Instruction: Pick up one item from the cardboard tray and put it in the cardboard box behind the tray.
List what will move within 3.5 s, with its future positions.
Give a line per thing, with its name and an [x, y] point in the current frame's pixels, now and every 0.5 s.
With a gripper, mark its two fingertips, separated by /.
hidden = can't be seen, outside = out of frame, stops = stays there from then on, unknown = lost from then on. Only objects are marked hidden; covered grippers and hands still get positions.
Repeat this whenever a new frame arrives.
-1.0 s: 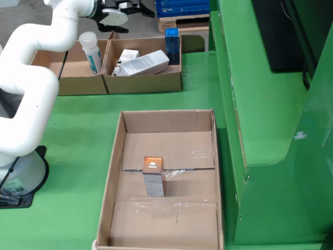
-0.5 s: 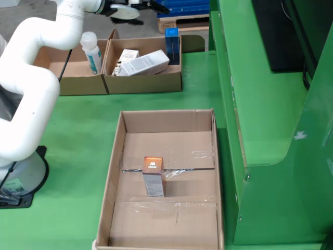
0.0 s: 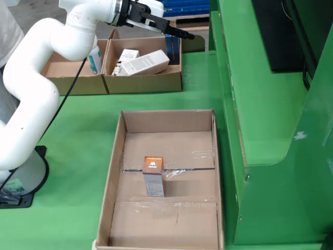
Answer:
robot's right gripper: [172, 29]/[191, 36] [174, 27]/[189, 52] [159, 33]/[171, 73] [132, 3]/[151, 49] [122, 12]/[144, 56] [131, 42]/[148, 86] [132, 56]/[147, 99] [132, 56]/[147, 99]

